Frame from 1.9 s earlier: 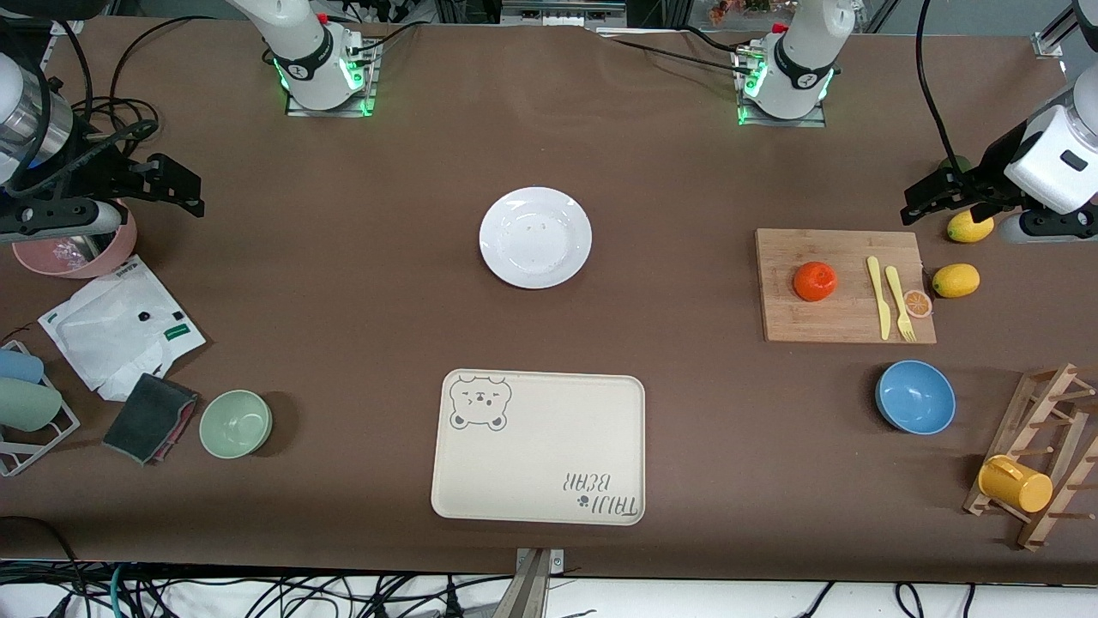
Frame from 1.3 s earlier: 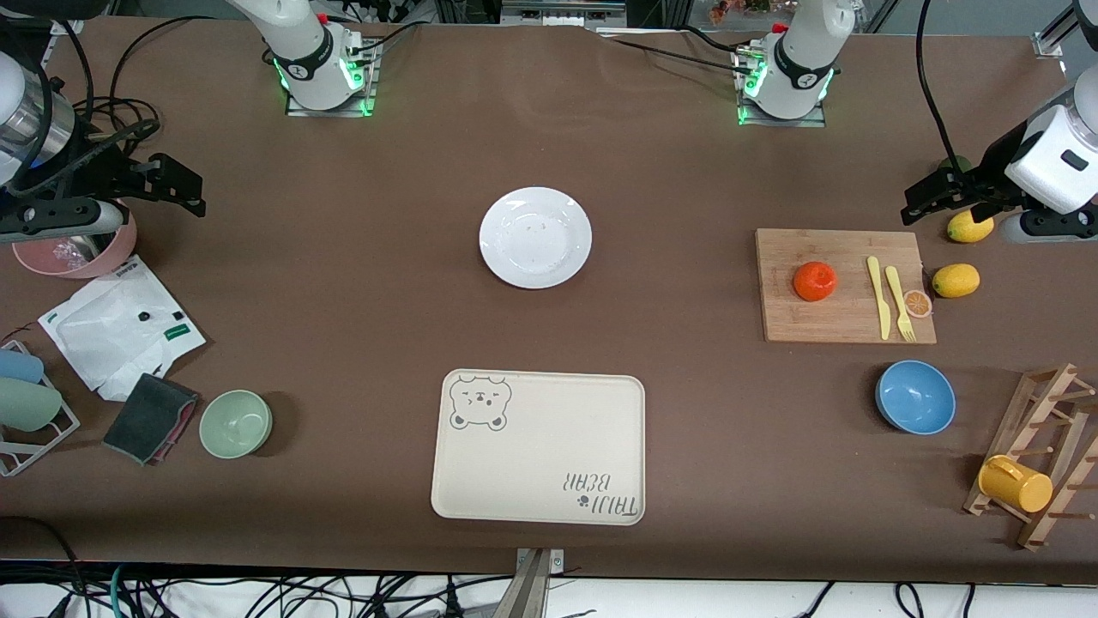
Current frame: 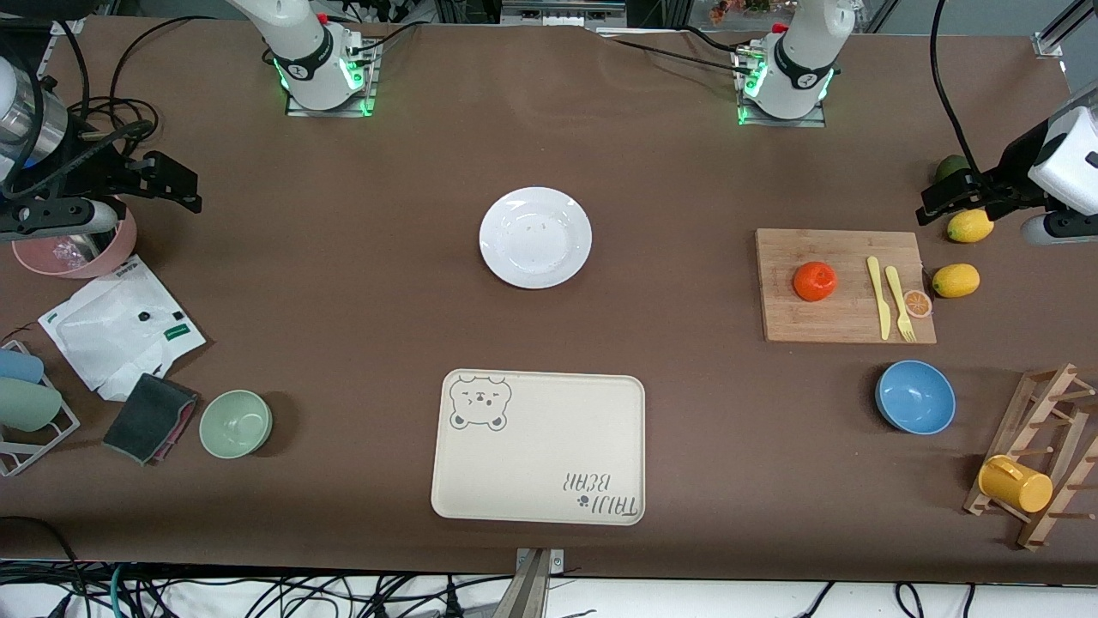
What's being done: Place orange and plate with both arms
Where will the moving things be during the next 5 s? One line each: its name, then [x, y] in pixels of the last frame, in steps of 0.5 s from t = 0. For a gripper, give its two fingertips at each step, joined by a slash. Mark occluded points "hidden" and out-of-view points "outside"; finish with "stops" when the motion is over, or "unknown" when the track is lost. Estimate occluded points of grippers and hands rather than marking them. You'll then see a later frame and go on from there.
orange: [815, 280] [815, 280] [815, 280] [815, 280] [815, 280] [815, 280] [815, 280] [815, 280] [815, 280] [778, 274] [686, 261]
robot's left gripper: [921, 218]/[985, 214] [919, 218]/[983, 214] [919, 218]/[983, 214] [920, 218]/[983, 214] [903, 224]/[965, 221] [858, 270]/[914, 266] [824, 293]/[873, 291] [798, 284]/[843, 284] [792, 282]/[836, 282] [792, 283]/[830, 283] [690, 279]/[731, 272]

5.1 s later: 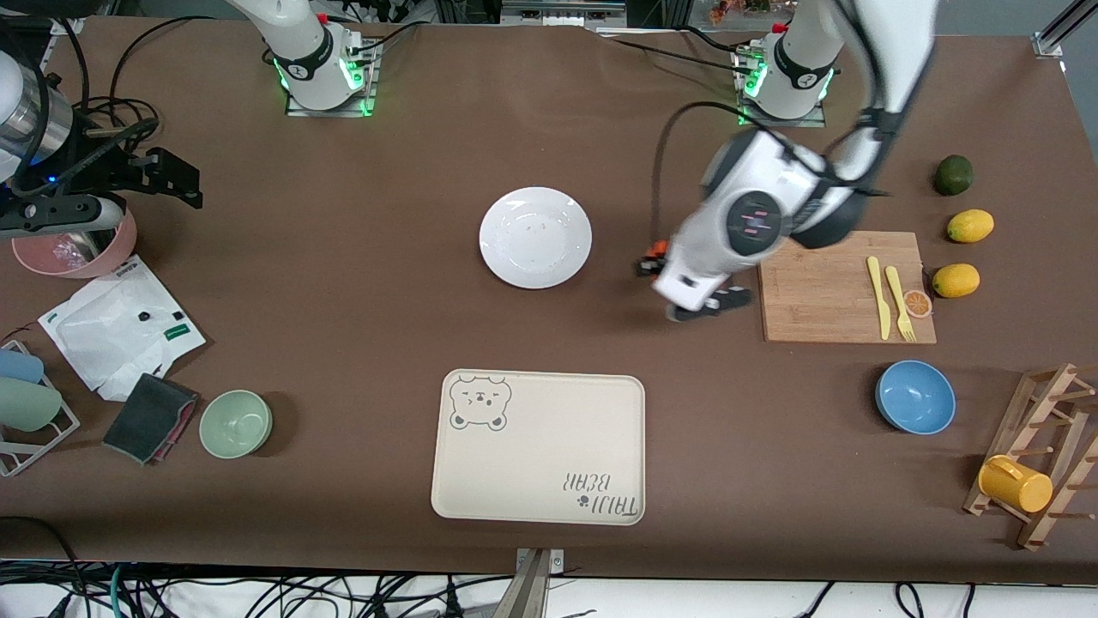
orange: [666, 258] hidden hidden [523, 240] stops
robot's left gripper: [645, 269]/[685, 260] [526, 248]/[562, 234] [504, 243]/[540, 229] [538, 261]/[581, 240] [662, 298]/[716, 287] [817, 257]/[881, 263] [888, 264]/[955, 267] [896, 240]/[964, 242] [890, 235]/[957, 237] stops
robot's right gripper: [127, 208]/[196, 202] [126, 205]/[195, 200] [126, 205]/[195, 199] [129, 207]/[198, 202] [197, 231]/[257, 221] [286, 254]/[334, 242] [358, 271]/[396, 258] [416, 291]/[446, 280] [463, 267]/[489, 255] [470, 258]/[493, 247] [483, 252]/[501, 243]

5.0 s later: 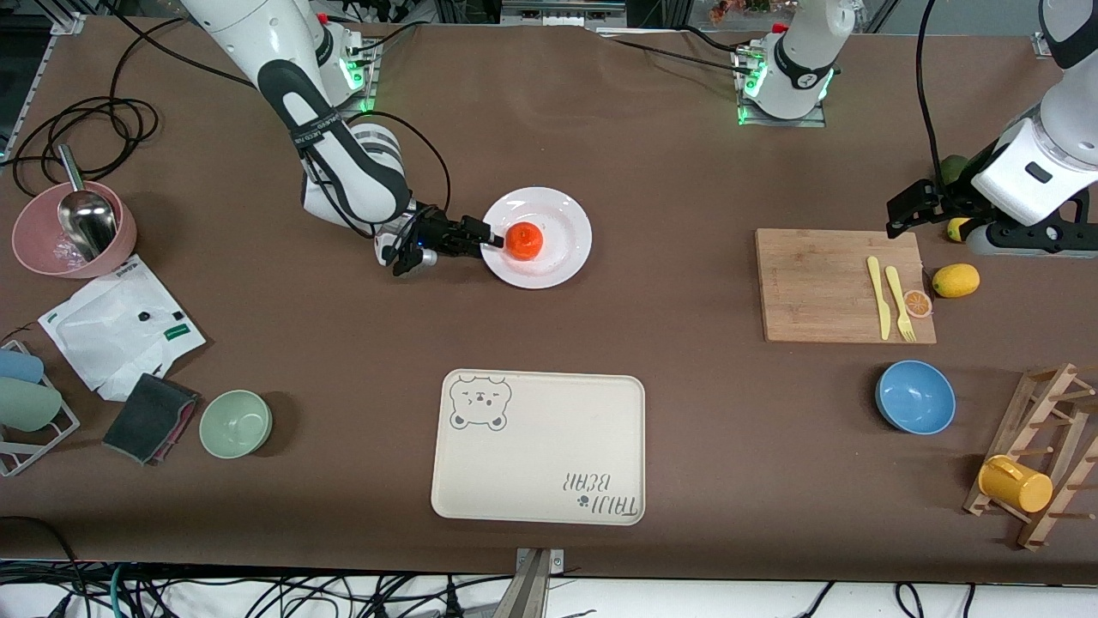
orange: [523, 240] [527, 240] [530, 239] [532, 240] [534, 242] [537, 255] [539, 275] [539, 332] [537, 390] [534, 424] [532, 430]
white plate: [535, 237] [539, 237] [542, 237] [544, 237] [545, 238] [548, 252] [551, 274] [552, 332] [552, 390] [550, 424] [547, 432]
robot's right gripper: [483, 252]/[501, 242] [488, 251]/[500, 245] [490, 250]/[498, 245] [493, 248]/[496, 247] [497, 247]/[498, 246] [498, 250]/[498, 249] [499, 272]/[500, 271] [496, 325]/[497, 325] [496, 388]/[497, 387] [492, 422]/[493, 422] [493, 426]/[494, 425]

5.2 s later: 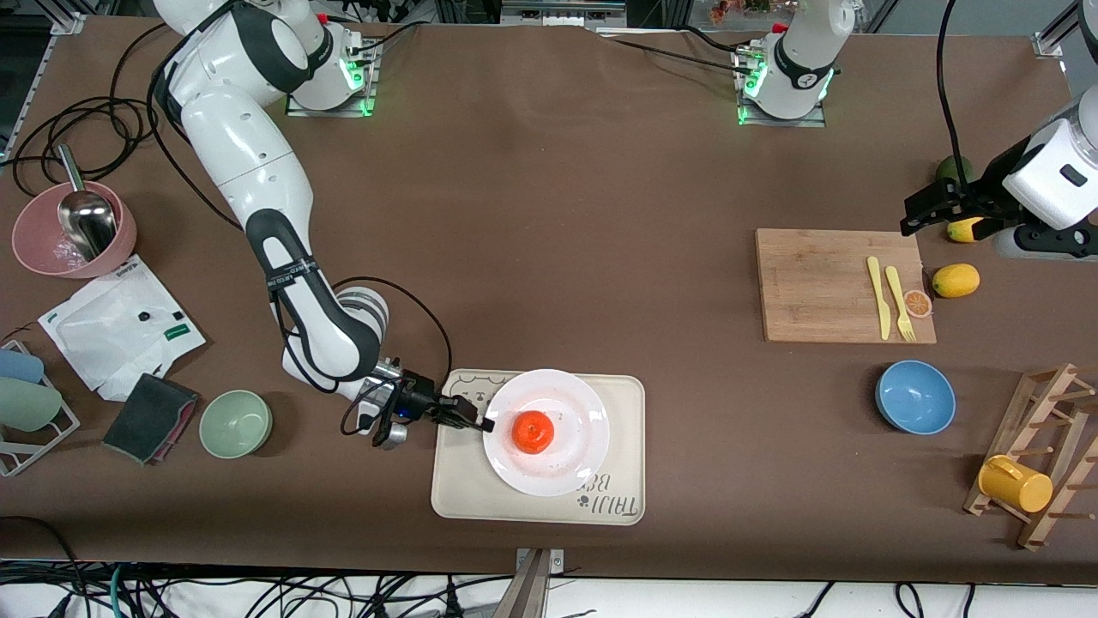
robot's right gripper: [491, 427]/[492, 426] [484, 429]/[495, 424] [466, 418]/[488, 405] [421, 394]/[451, 375] [361, 318]/[399, 294] [280, 269]/[329, 247] [162, 208]/[226, 191] [128, 181]/[197, 168] stops

